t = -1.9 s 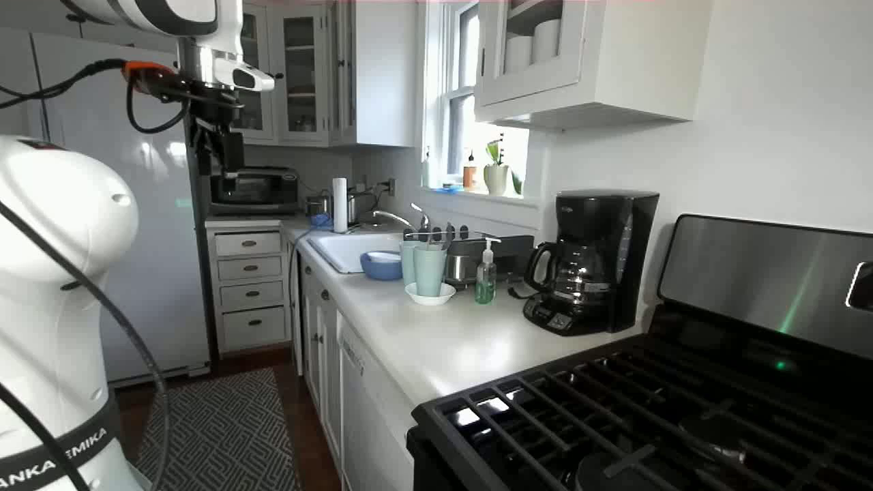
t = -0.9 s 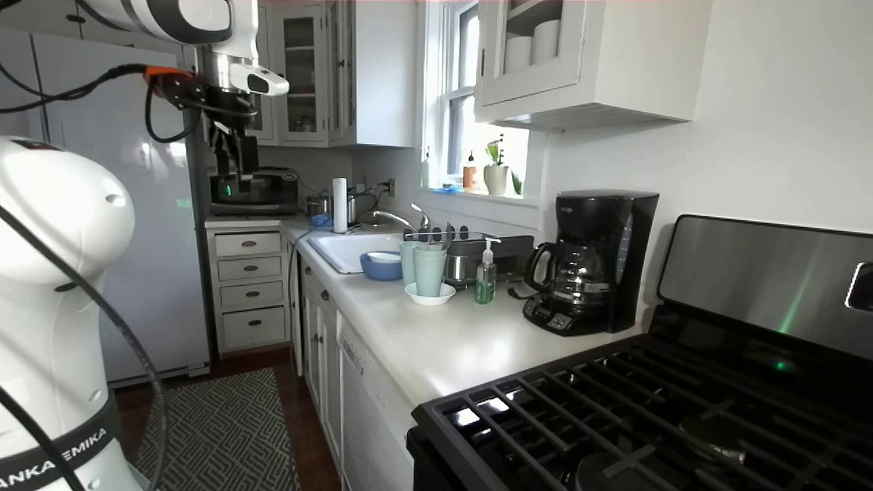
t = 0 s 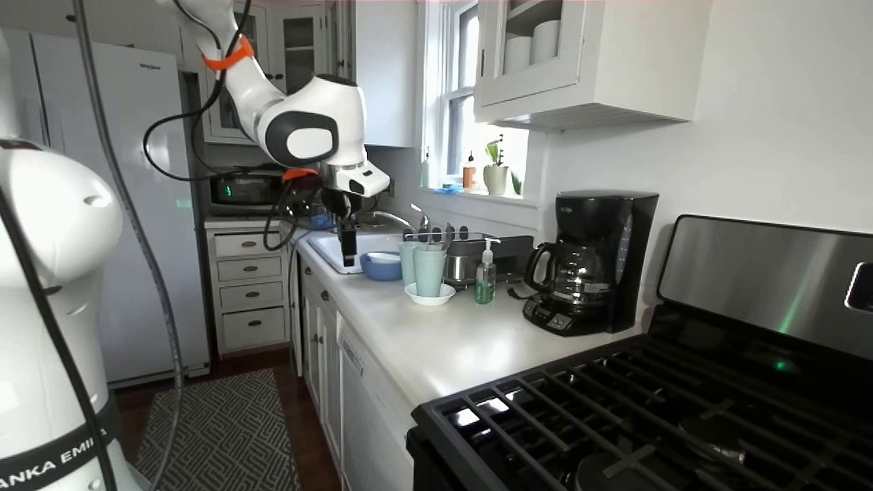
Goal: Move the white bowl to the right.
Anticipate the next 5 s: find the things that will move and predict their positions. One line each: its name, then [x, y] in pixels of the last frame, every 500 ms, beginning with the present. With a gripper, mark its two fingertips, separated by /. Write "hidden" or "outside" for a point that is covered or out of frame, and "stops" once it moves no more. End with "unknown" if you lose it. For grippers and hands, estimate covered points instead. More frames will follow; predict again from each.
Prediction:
gripper: [349, 264]/[345, 241] [380, 273]/[376, 249] [383, 273]/[378, 249] [393, 281]/[388, 257] [414, 296]/[407, 270] [424, 305]/[417, 279] [427, 308]/[422, 286] [428, 309]/[425, 292] [429, 308]/[427, 294] [429, 310]/[427, 298] [430, 303]/[430, 301]

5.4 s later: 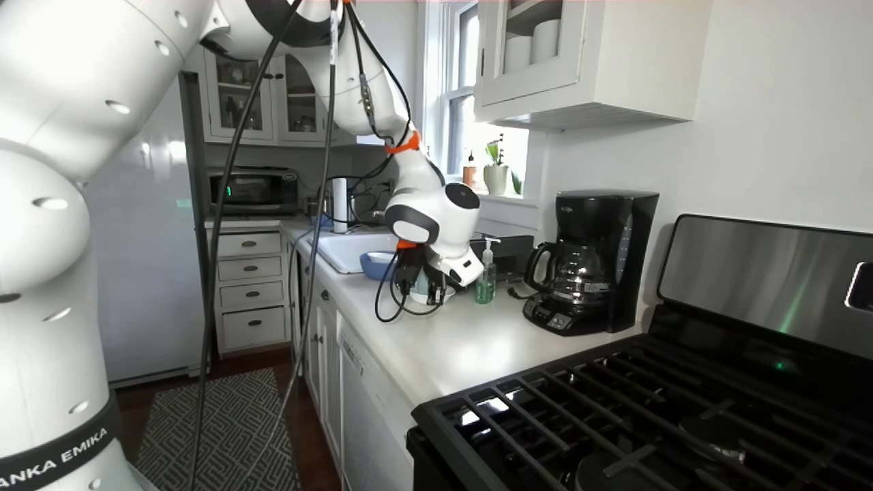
white bowl: [431, 293] [440, 292] [448, 297] [463, 305] [483, 315] [502, 325] [522, 331] [546, 335] [558, 338] stops
stacked teal cups with wooden utensil: [431, 270] [441, 269] [451, 272] [467, 279] [487, 288] [507, 296] [527, 301] [549, 304] [559, 306] stops
gripper: [430, 304]/[430, 301] [439, 302]/[439, 300] [446, 306]/[446, 303] [464, 327]/[464, 324] [492, 340]/[494, 337] [492, 339]/[493, 337] [501, 340]/[503, 338] [523, 346]/[525, 343] [537, 349]/[539, 346] [537, 352]/[539, 348] [535, 357]/[543, 339]

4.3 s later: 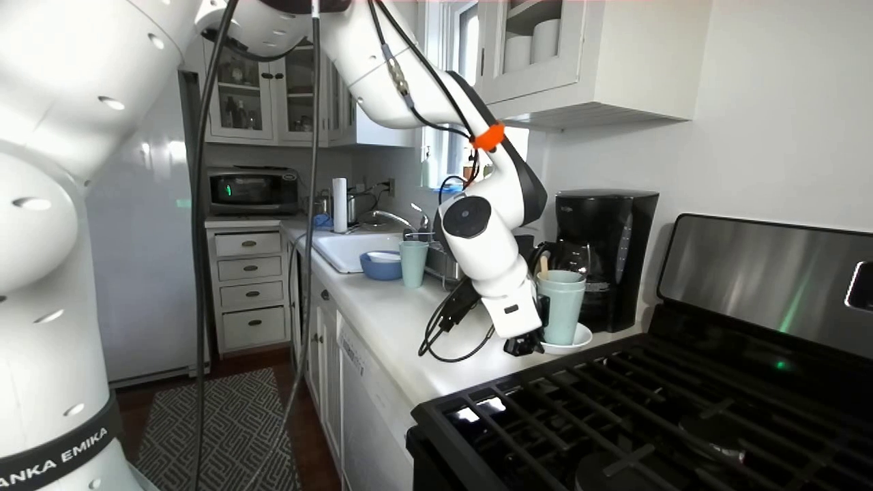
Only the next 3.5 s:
gripper: [538, 350]/[539, 347] [536, 354]/[541, 344] [536, 356]/[544, 338] [539, 351]/[546, 334] [531, 357]/[540, 337] [525, 351]/[532, 330] [527, 344]/[521, 299] [552, 311]/[515, 273]

